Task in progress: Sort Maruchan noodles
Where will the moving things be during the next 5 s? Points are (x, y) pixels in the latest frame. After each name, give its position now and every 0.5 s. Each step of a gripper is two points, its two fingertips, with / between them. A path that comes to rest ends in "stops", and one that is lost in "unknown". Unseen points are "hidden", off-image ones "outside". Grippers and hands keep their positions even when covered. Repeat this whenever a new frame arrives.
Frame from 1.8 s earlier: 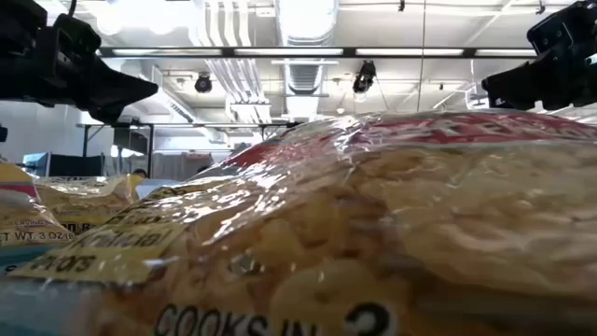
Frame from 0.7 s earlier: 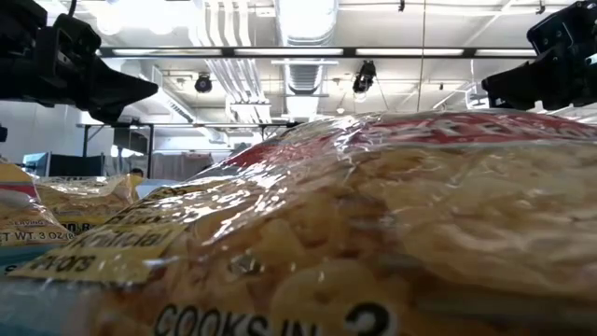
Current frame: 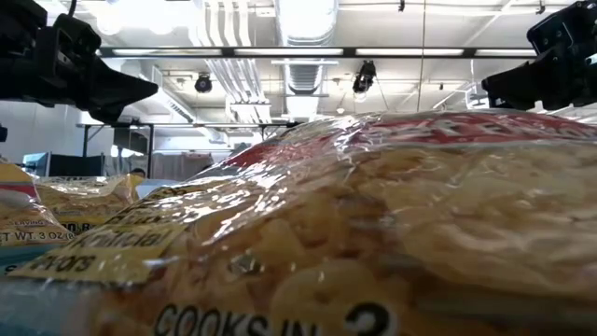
robot's left gripper: (156, 91)/(156, 91) (156, 91)/(156, 91) (156, 91)/(156, 91) (156, 91)/(156, 91) (156, 91)/(156, 91) (156, 91)/(156, 91) (156, 91)/(156, 91) (156, 91)/(156, 91) (156, 91)/(156, 91) (156, 91)/(156, 91) (157, 64)/(157, 64)
robot's right gripper: (485, 102)/(484, 103) (485, 102)/(484, 103) (485, 102)/(484, 103) (485, 102)/(484, 103) (485, 102)/(484, 103) (485, 102)/(484, 103) (472, 91)/(471, 92) (471, 86)/(470, 87) (471, 87)/(470, 88) (468, 51)/(468, 52) (465, 45)/(465, 47)

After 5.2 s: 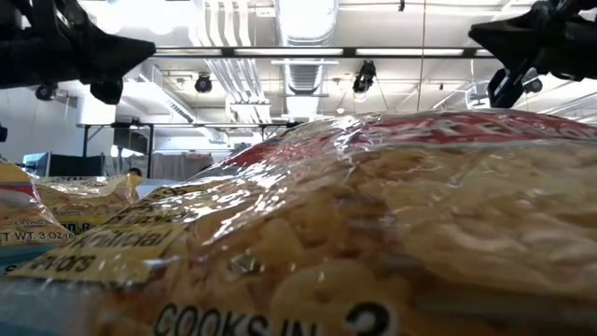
robot's left gripper: (155, 51)/(155, 51) (160, 68)/(160, 68) (163, 68)/(163, 68) (162, 39)/(162, 39) (190, 84)/(190, 84) (222, 109)/(222, 109) (274, 112)/(274, 112) (313, 123)/(313, 123) (342, 159)/(342, 159) (351, 162)/(351, 162) (354, 155)/(354, 155)
robot's right gripper: (460, 52)/(459, 54) (445, 72)/(444, 73) (448, 28)/(447, 29) (430, 14)/(430, 15) (412, 59)/(412, 60) (408, 95)/(408, 97) (423, 122)/(424, 123) (460, 153)/(460, 154) (473, 211)/(473, 212) (447, 221)/(447, 222) (435, 186)/(435, 187)

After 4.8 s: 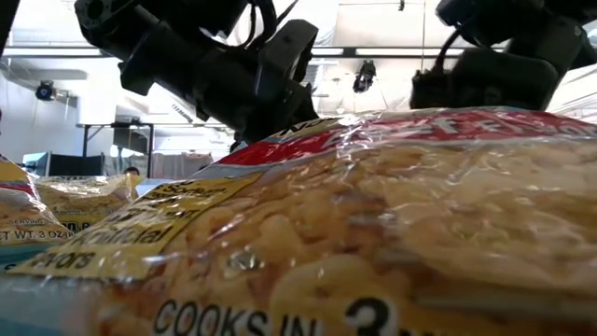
robot's left gripper: (350, 161)/(350, 161) (356, 151)/(356, 151) (359, 147)/(359, 147) (369, 167)/(369, 167) (385, 174)/(385, 174) (400, 160)/(400, 160) (386, 169)/(386, 169) (381, 202)/(381, 202) (346, 223)/(346, 223) stops
robot's right gripper: (440, 208)/(440, 209) (437, 159)/(437, 160) (442, 164)/(442, 165) (441, 168)/(441, 168) (450, 185)/(450, 186) (448, 205)/(448, 206) (419, 191)/(419, 191) (426, 167)/(426, 167) (469, 176)/(469, 182) (475, 178)/(477, 190) (441, 168)/(453, 179)

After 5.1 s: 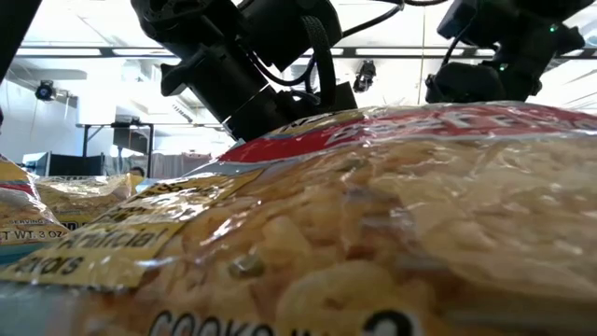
red ramen packet: hidden hidden hidden hidden hidden hidden hidden hidden (427, 106) (446, 112) hidden
robot's left gripper: (346, 224)/(346, 224) (344, 225)/(344, 225) (344, 224)/(344, 224) (345, 222)/(345, 222) (348, 216)/(348, 216) (357, 205)/(357, 205) (347, 176)/(347, 176) (348, 154)/(348, 154) (347, 155)/(347, 155) (340, 162)/(340, 162) (330, 173)/(330, 173)
robot's right gripper: (440, 167)/(453, 180) (427, 170)/(440, 193) (412, 177)/(425, 203) (410, 193)/(420, 214) (415, 196)/(418, 205) (422, 199)/(422, 200) (426, 187)/(426, 187) (432, 137)/(432, 138) (438, 98)/(438, 98) (452, 106)/(452, 105) (454, 132)/(454, 132)

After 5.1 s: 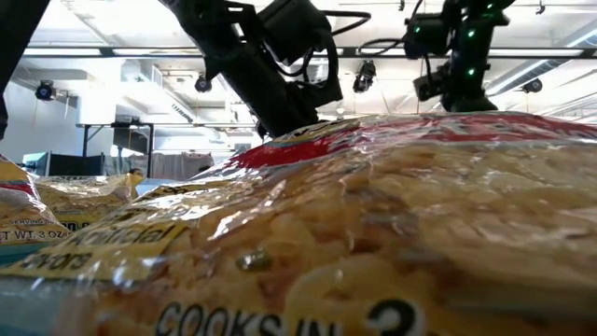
robot's left gripper: (329, 174)/(329, 174) (330, 175)/(330, 175) (330, 176)/(330, 176) (330, 176)/(330, 176) (330, 176)/(330, 176) (330, 176)/(330, 176) (338, 181)/(338, 181) (349, 140)/(349, 140) (326, 125)/(326, 125) (298, 120)/(298, 120) (320, 132)/(320, 132)
robot's right gripper: (452, 137)/(452, 137) (438, 147)/(438, 147) (451, 155)/(451, 155) (434, 157)/(434, 157) (432, 167)/(430, 166) (442, 165)/(438, 163) (428, 149)/(427, 146) (410, 122)/(410, 125) (432, 101)/(430, 107) (439, 137)/(437, 142) (459, 119)/(456, 134)

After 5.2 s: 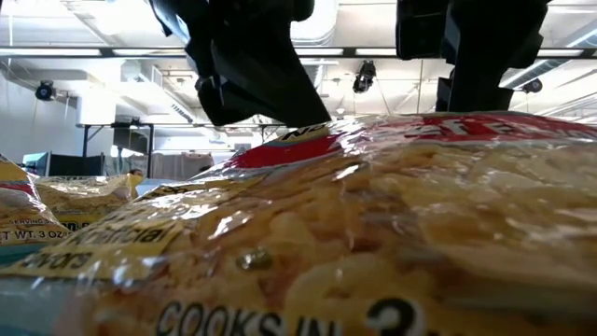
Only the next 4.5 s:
teal beef ramen packet: (390, 241) (390, 241) (355, 231) (320, 222) (336, 232) (366, 248) (377, 253) (376, 252) (378, 256) (379, 258)
robot's left gripper: (326, 124)/(326, 124) (325, 162)/(325, 162) (331, 187)/(331, 187) (346, 188)/(346, 188) (354, 173)/(354, 173) (347, 140)/(347, 140) (339, 141)/(339, 141) (331, 177)/(331, 177) (310, 213)/(310, 213) (312, 222)/(312, 222)
robot's right gripper: (458, 109)/(453, 134) (456, 170)/(449, 199) (440, 172)/(428, 210) (442, 182)/(425, 223) (455, 197)/(441, 219) (405, 202)/(401, 209) (389, 140)/(387, 150) (439, 154)/(434, 171) (431, 165)/(428, 181) (423, 167)/(419, 180)

